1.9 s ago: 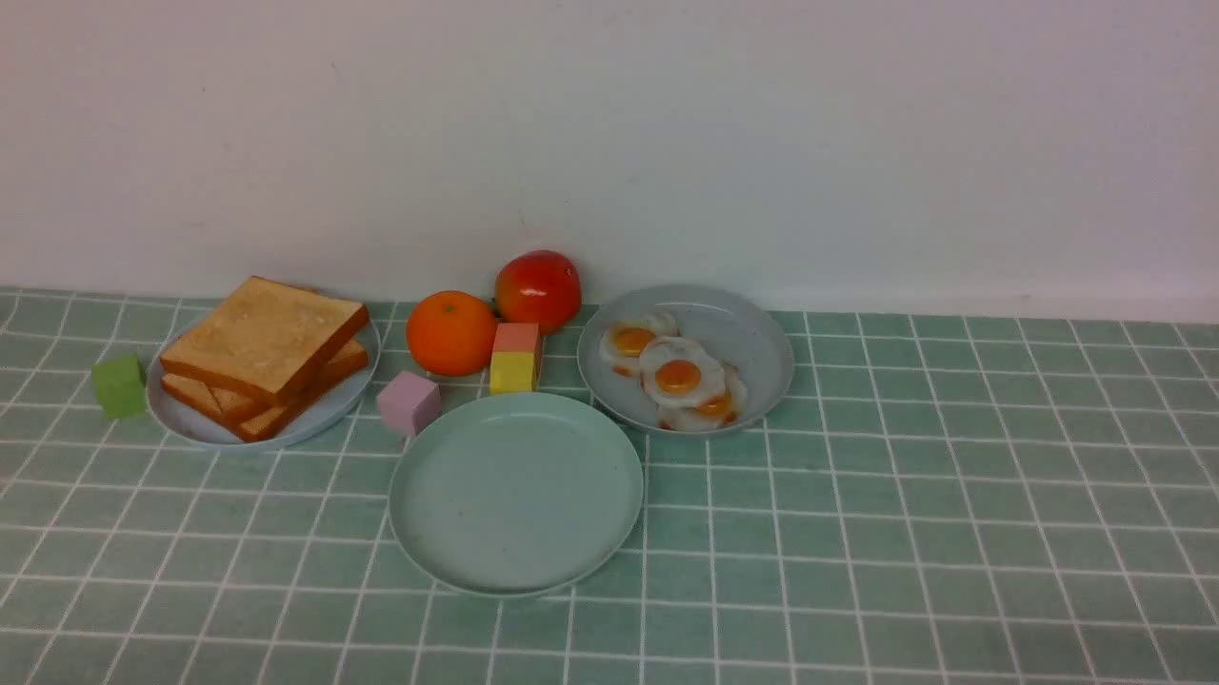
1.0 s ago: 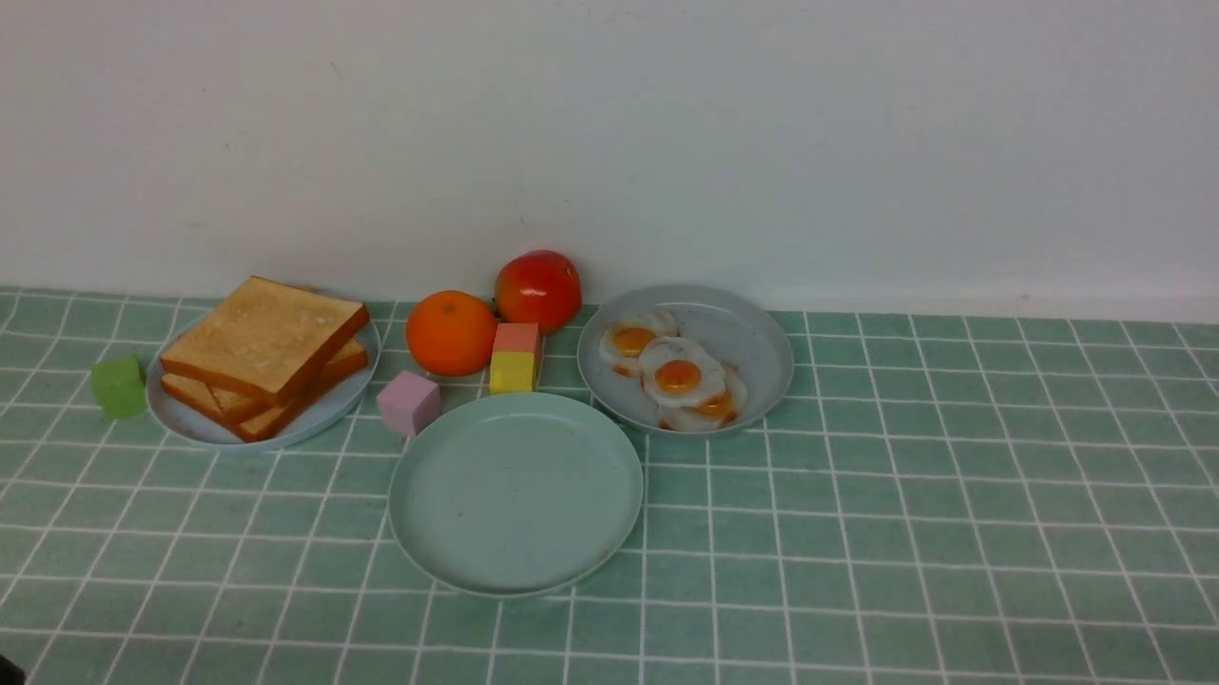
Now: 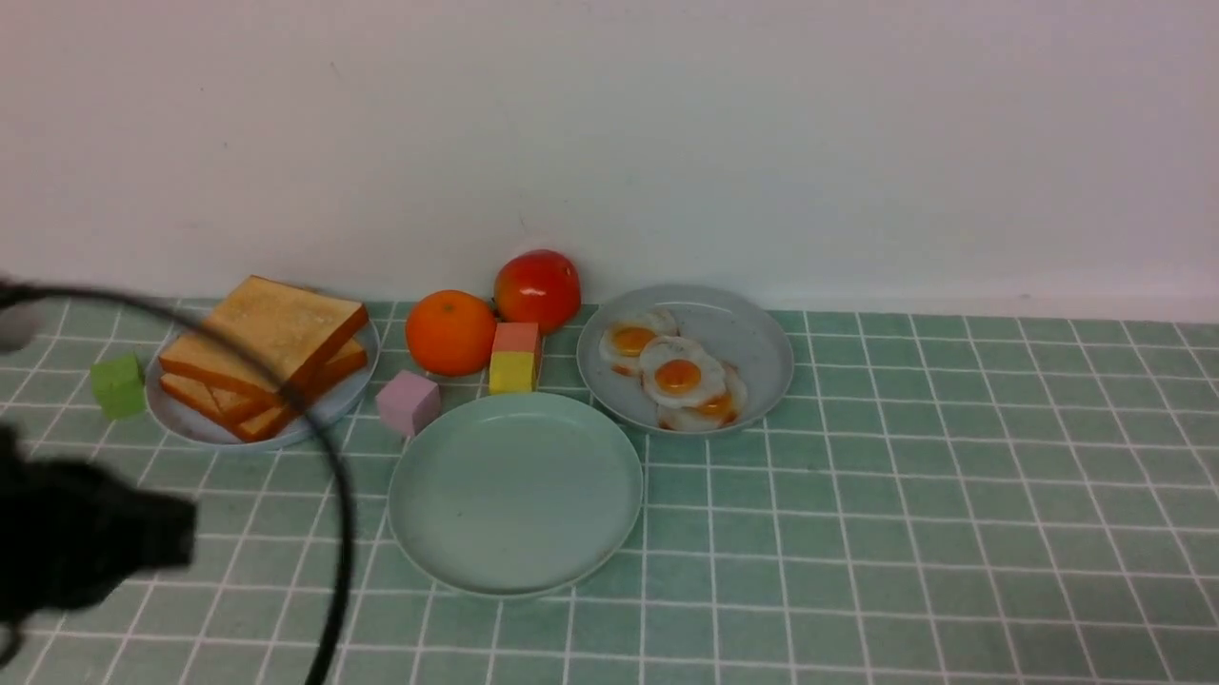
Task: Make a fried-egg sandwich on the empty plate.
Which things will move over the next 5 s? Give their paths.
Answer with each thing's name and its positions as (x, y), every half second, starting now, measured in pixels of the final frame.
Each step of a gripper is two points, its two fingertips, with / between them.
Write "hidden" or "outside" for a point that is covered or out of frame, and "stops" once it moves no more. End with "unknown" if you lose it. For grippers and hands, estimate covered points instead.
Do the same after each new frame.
toast slice: (265, 339) (265, 339) (264, 336) (256, 331) (381, 366) (518, 473) (518, 490) (518, 500) stops
robot's left gripper: (176, 529)/(176, 529) (254, 383)/(254, 383) (274, 350)/(321, 365) (288, 357)/(296, 361) (434, 425)/(442, 432) (518, 512)/(531, 530) (446, 369)/(512, 393) (43, 526)/(43, 526) (87, 616)/(87, 616) (95, 627)/(95, 627) (95, 631)/(95, 631)
robot's right gripper: outside outside outside outside outside outside (1044, 464)/(1088, 453) (762, 374)/(787, 369) (681, 341)/(711, 327) (670, 347)/(701, 332) (680, 343)/(686, 340)

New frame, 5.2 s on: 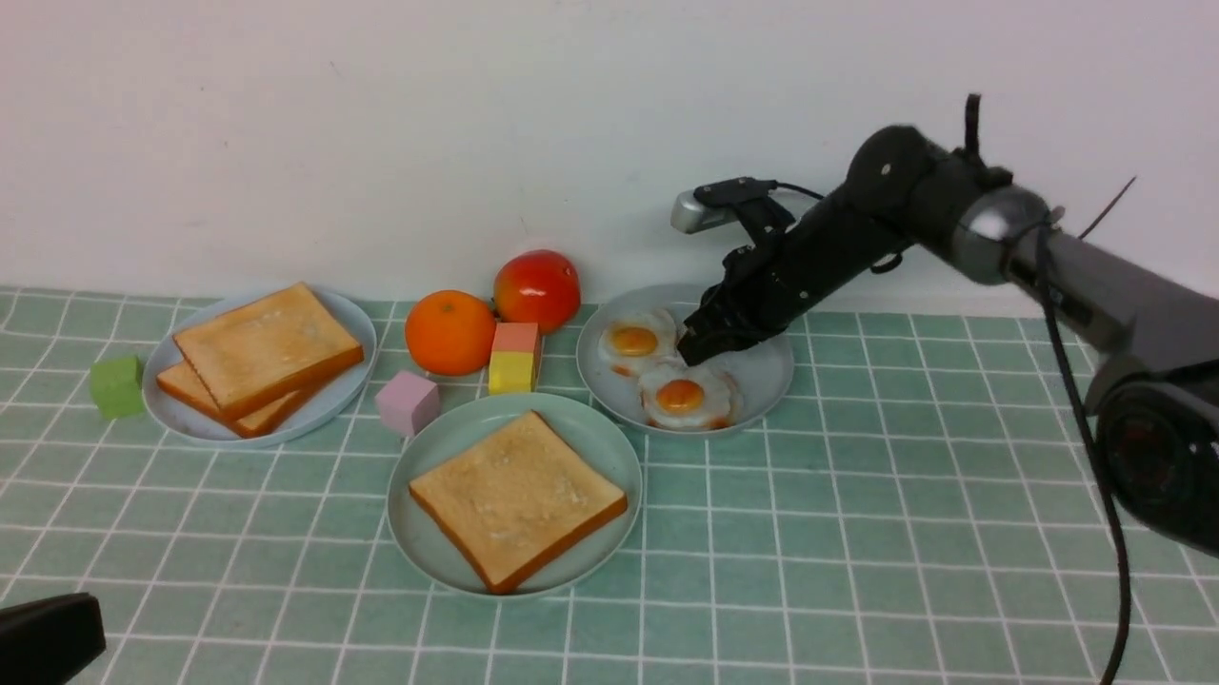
fried egg: (684, 392) (616, 396) (515, 488) (528, 489) stops
robot's left gripper: (87, 623)/(87, 623) (41, 609)/(41, 609) (49, 623)/(50, 623) (54, 614)/(56, 615) (129, 651)/(132, 651) (393, 493)/(393, 493) (249, 346)/(249, 346) (226, 350)/(256, 379) (238, 356)/(271, 387) (249, 342)/(280, 375) (261, 372)/(283, 396)
robot's right gripper: (687, 352)/(689, 351) (645, 324)/(648, 323) (503, 427)/(506, 425) (529, 446)/(546, 437) (535, 374)/(572, 356) (846, 331)/(848, 330) (1067, 509)/(1070, 506) (1097, 491)/(1103, 487) (1079, 467)/(1085, 463) (1069, 475)/(1077, 469) (1061, 484)/(1069, 478)

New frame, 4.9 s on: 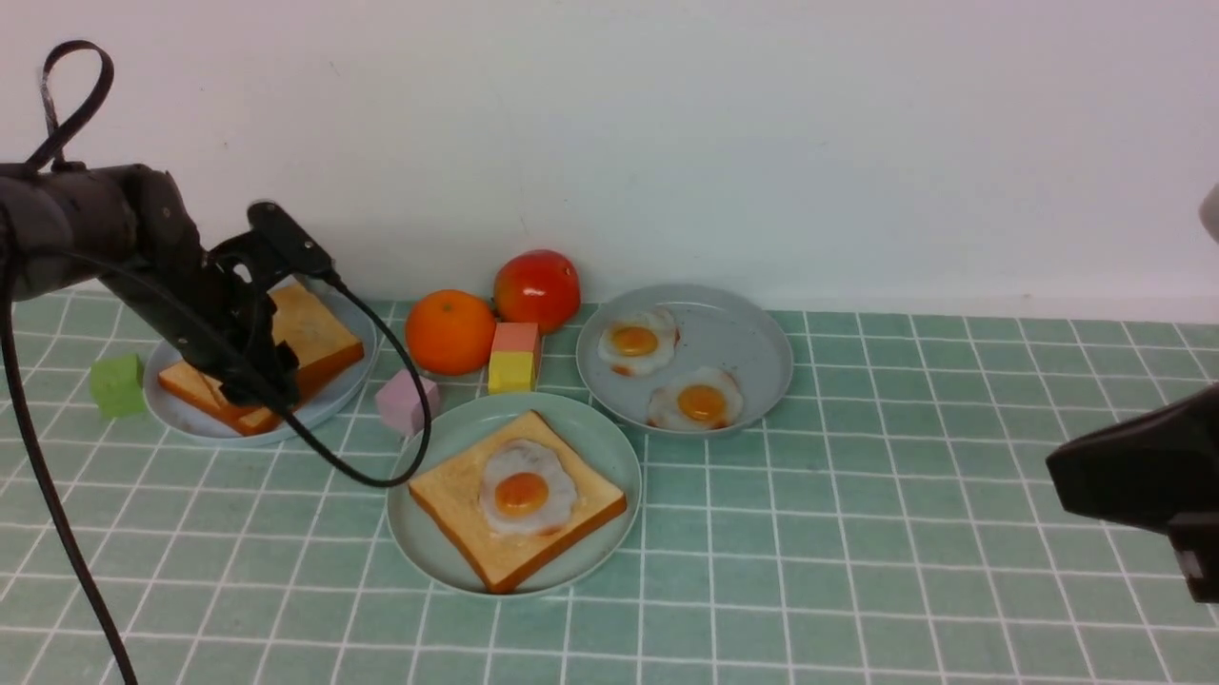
toast slice: (269, 344) (263, 348) (403, 373) (529, 478) stops
robot's left gripper: (260, 370)/(286, 401) (264, 373)/(273, 382) (462, 405)/(469, 411) (543, 514)/(548, 521) (498, 495)/(547, 546) (371, 341)/(371, 341) (112, 655)/(112, 655) outside outside stops
robot's right gripper: (1062, 481)/(1071, 474) (1055, 497)/(1064, 490) (1121, 479)/(1132, 471) (1192, 519)/(1203, 508) outside outside outside outside outside outside outside

